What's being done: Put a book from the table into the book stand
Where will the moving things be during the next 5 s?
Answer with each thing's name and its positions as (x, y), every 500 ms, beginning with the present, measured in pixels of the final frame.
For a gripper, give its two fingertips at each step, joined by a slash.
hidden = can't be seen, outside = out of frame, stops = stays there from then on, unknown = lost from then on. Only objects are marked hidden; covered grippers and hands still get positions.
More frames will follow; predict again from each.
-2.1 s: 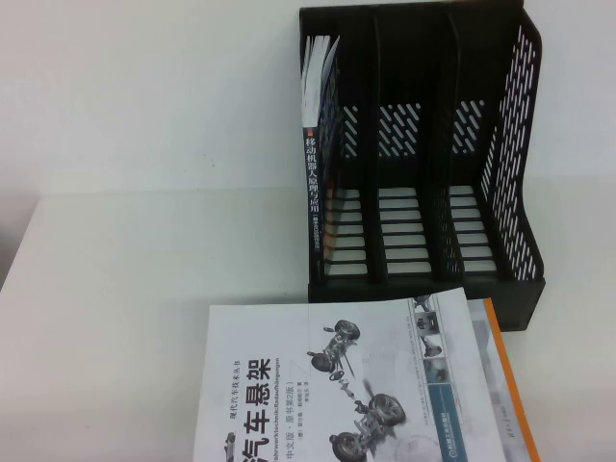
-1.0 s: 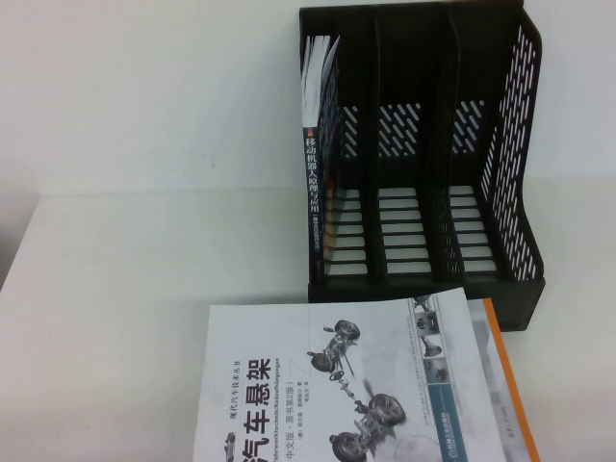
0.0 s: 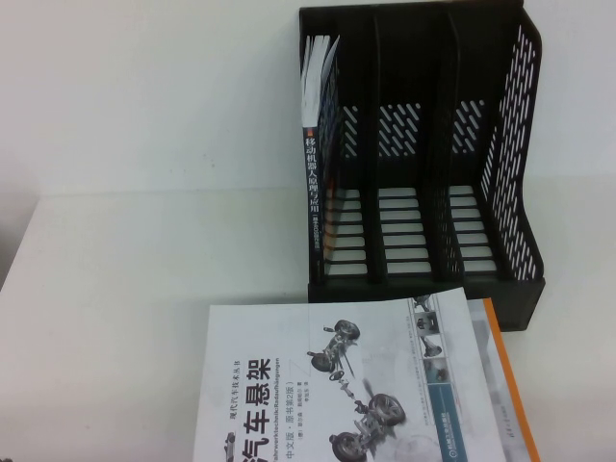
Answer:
white car suspension book: (345, 387) (345, 387) (345, 387) (345, 387) (345, 387) (345, 387) (345, 387) (335, 387) (310, 387) (286, 387) (282, 387)
robot's left gripper: outside outside outside outside outside (104, 377)/(104, 377) (126, 379)/(126, 379) (127, 399)/(160, 381) (122, 375)/(143, 354) (137, 389)/(165, 351) (170, 398)/(186, 352)
robot's right gripper: outside outside outside outside outside outside (508, 403)/(509, 403) (478, 405)/(478, 405) (442, 398)/(442, 398) (429, 388)/(430, 388) (424, 387)/(425, 387)

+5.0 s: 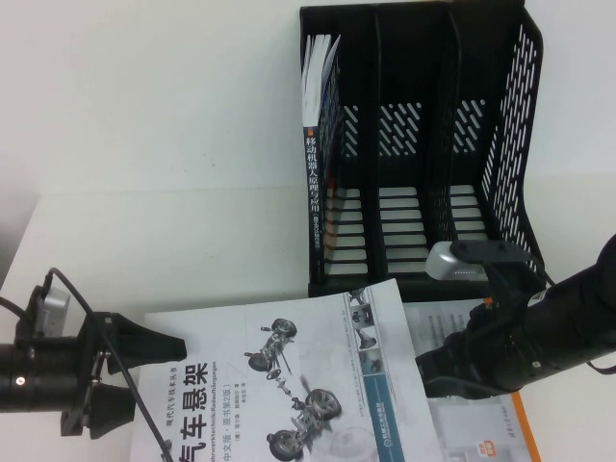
white car suspension book: (282, 387) (256, 389) (237, 381) (236, 320) (298, 258) (342, 162) (359, 124) (361, 129) (369, 122) (377, 56) (382, 79)
robot's left gripper: (170, 398)/(186, 352) (174, 395)/(186, 363) (166, 351)/(170, 342) (186, 259)/(193, 252) (271, 198)/(281, 193) (305, 61)/(316, 52) (319, 75)/(329, 67) (313, 59)/(326, 54) (313, 40)/(326, 35) outside outside
robot's right gripper: (424, 387)/(425, 387) (400, 406)/(401, 406) (423, 409)/(424, 409) (540, 375)/(541, 374) (581, 359)/(582, 359) outside outside outside outside outside outside

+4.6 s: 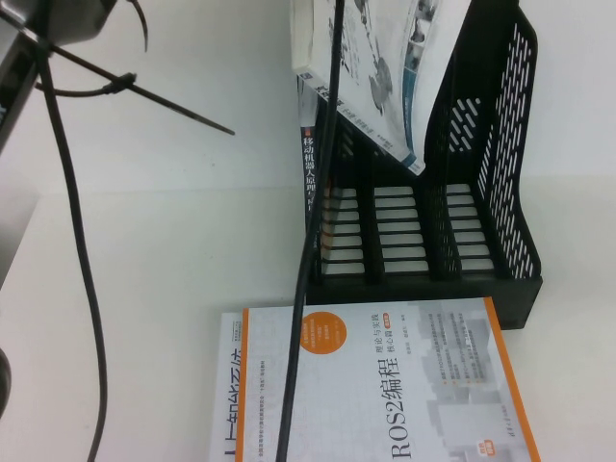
white car suspension book: (378, 43) (383, 88) (387, 132) (403, 155) (427, 147) (433, 144) stops
robot's left gripper: outside outside (370, 62)/(383, 58) (393, 103)/(412, 101) outside outside outside (404, 230)/(404, 230) (387, 317)/(387, 317) (232, 224)/(233, 224) outside

